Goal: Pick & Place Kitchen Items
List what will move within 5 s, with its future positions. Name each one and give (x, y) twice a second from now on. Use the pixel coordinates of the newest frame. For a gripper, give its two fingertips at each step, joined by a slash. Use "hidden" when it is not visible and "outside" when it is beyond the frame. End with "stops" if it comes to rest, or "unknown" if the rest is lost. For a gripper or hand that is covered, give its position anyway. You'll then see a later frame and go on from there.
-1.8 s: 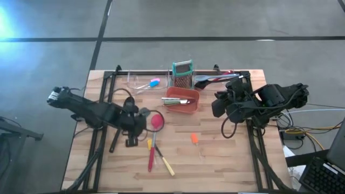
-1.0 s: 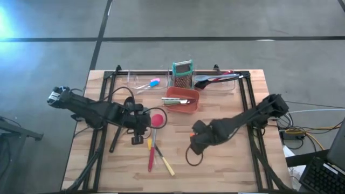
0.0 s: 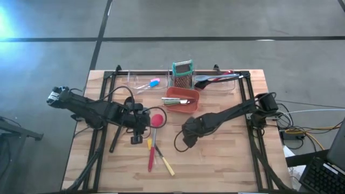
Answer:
orange spatula with clear handle: (197, 145) (197, 145) (197, 144) (197, 135) (192, 117) (188, 108) (188, 107) (187, 105) (183, 102) (179, 98) (158, 74)
robot's left gripper: (147, 124)/(147, 129) (146, 124)/(146, 129) (146, 124)/(146, 129) (148, 123)/(149, 128) (166, 122)/(166, 127) (176, 117)/(176, 122) (180, 115)/(180, 119) (186, 119)/(185, 123) (186, 121)/(186, 122) (184, 118)/(184, 118) (155, 87)/(155, 88)
robot's right gripper: (192, 138)/(197, 133) (193, 142)/(198, 138) (194, 139)/(195, 139) (193, 131)/(193, 131) (194, 106)/(194, 106) (192, 101)/(192, 100) (192, 100)/(192, 100) (192, 99)/(192, 99) (192, 100)/(192, 100) (195, 103)/(197, 100) (201, 110)/(203, 105)

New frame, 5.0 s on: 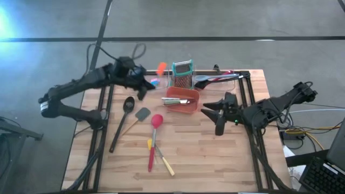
orange spatula with clear handle: (158, 74) (144, 71) (151, 73) (152, 78) (152, 83) (153, 87) stops
robot's left gripper: (155, 87)/(155, 88) (136, 77)/(136, 78) (141, 75)/(141, 76) (142, 81)/(142, 81) (143, 85)/(143, 85) (138, 79)/(139, 83) (131, 79)/(134, 83) (123, 93)/(127, 96) (118, 109)/(123, 111) (119, 118)/(123, 120) (124, 123)/(128, 124)

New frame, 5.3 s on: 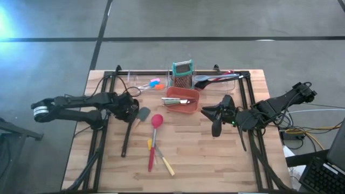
black slotted spoon: (129, 123) (129, 123) (129, 123) (129, 123) (128, 123) (134, 114) (151, 85) (165, 89) (180, 88) (187, 90) (189, 91)
gray spatula with wooden handle: (139, 121) (139, 121) (139, 121) (139, 121) (146, 123) stops
robot's left gripper: (127, 120)/(131, 122) (127, 119)/(132, 120) (127, 120)/(131, 122) (128, 122)/(132, 124) (129, 121)/(131, 122) (135, 114)/(137, 115) (155, 87)/(155, 88) (171, 92)/(170, 94) (185, 93)/(184, 95) (194, 96)/(193, 98) (195, 97)/(193, 100)
robot's right gripper: (201, 111)/(202, 109) (201, 111)/(202, 109) (201, 111)/(202, 109) (201, 111)/(203, 109) (201, 111)/(202, 109) (201, 111)/(202, 109) (199, 111)/(200, 110) (191, 117)/(193, 114) (190, 120)/(193, 113) (189, 118)/(192, 112) (188, 112)/(190, 107)

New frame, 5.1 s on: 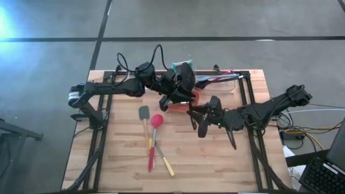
black slotted spoon: (189, 92) (195, 88) (200, 85) (215, 75) (228, 70) (227, 75) (225, 79) (222, 80) (219, 80) (217, 79) (216, 79)
robot's left gripper: (195, 97)/(193, 100) (195, 97)/(193, 100) (194, 95)/(189, 102) (168, 81)/(170, 89) (162, 74)/(166, 82) (164, 73)/(169, 81) (164, 74)/(169, 81) (164, 74)/(168, 82) (162, 75)/(167, 83) (162, 75)/(167, 83) (162, 79)/(166, 86)
robot's right gripper: (187, 111)/(189, 107) (188, 111)/(189, 109) (191, 108)/(192, 106) (213, 93)/(215, 91) (241, 84)/(243, 82) (242, 84)/(243, 82) (237, 85)/(237, 83) (234, 84)/(234, 83) (230, 86)/(230, 84) (227, 84)/(229, 80) (226, 83)/(229, 78)

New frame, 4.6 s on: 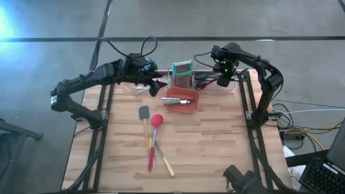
robot's left gripper: (162, 76)/(167, 84) (162, 79)/(166, 87) (157, 84)/(163, 91) (145, 91)/(152, 97) (142, 104)/(151, 106) (144, 116)/(152, 114) (139, 121)/(148, 120) (140, 122)/(149, 121) (141, 122)/(149, 121) (142, 121)/(145, 121) (142, 119)/(144, 118)
robot's right gripper: (226, 84)/(229, 79) (225, 82)/(229, 77) (224, 83)/(228, 79) (222, 98)/(224, 94) (220, 101)/(222, 98) (224, 88)/(226, 85) (229, 84)/(231, 81) stops

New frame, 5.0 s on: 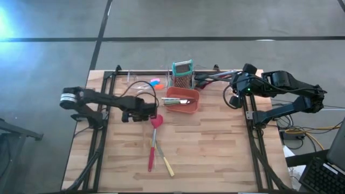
gray spatula with wooden handle: (143, 124) (143, 108) (142, 84) (135, 75) (140, 72) (143, 76) (144, 79) (146, 81) (148, 82) stops
robot's left gripper: (142, 119)/(144, 118) (144, 108)/(146, 108) (142, 80)/(144, 81) (135, 70)/(137, 72) (141, 70)/(142, 72) (144, 74)/(144, 76) (145, 78)/(145, 79) (146, 80)/(146, 82) (146, 79)/(148, 82) (142, 74)/(145, 80) (136, 66)/(143, 70)
robot's right gripper: (230, 85)/(231, 83) (231, 85)/(231, 83) (230, 84)/(231, 82) (227, 83)/(228, 81) (225, 80)/(227, 78) (226, 79)/(227, 77) (227, 77)/(228, 75) stops

